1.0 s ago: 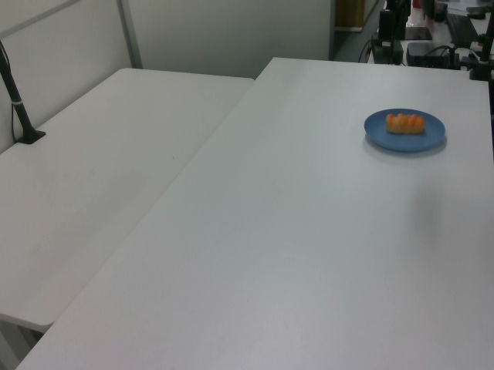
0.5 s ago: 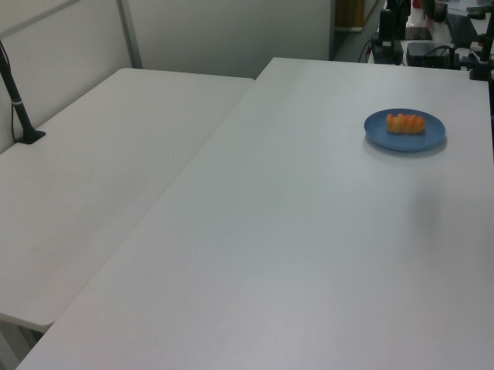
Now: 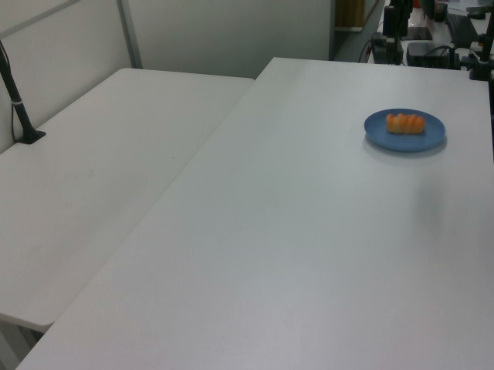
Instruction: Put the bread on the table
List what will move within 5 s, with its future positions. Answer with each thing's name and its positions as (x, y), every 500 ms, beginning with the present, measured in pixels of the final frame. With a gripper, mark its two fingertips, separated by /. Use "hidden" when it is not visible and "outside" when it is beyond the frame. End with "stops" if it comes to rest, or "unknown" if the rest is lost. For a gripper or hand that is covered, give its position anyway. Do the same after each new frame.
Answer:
orange ridged bread: (405, 124) (405, 124) (405, 124) (405, 124) (405, 124) (405, 124) (405, 124) (404, 125) (404, 122) (410, 101) (404, 72)
gripper: (402, 36)/(391, 52) (421, 23)/(413, 36) (426, 41)/(422, 54) (422, 75)/(420, 89) (415, 95)/(413, 110) (411, 108)/(410, 123) (407, 117)/(406, 131) (404, 125)/(403, 132) (403, 127)/(403, 129) (411, 105)/(410, 107) (414, 63)/(413, 64)

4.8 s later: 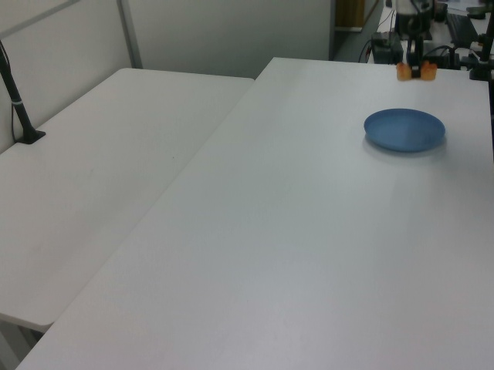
orange ridged bread: (416, 72) (383, 73) (346, 79) (303, 100) (274, 127) (267, 145) (263, 154) (260, 157) stops
gripper: (417, 76)/(416, 78) (400, 60)/(399, 61) (345, 85)/(343, 87) (302, 101)/(300, 104) (272, 132)/(269, 135) (267, 149)/(264, 153) (271, 149)/(261, 160) (273, 146)/(260, 161) (271, 131)/(257, 145) (302, 106)/(288, 120) (349, 74)/(337, 89)

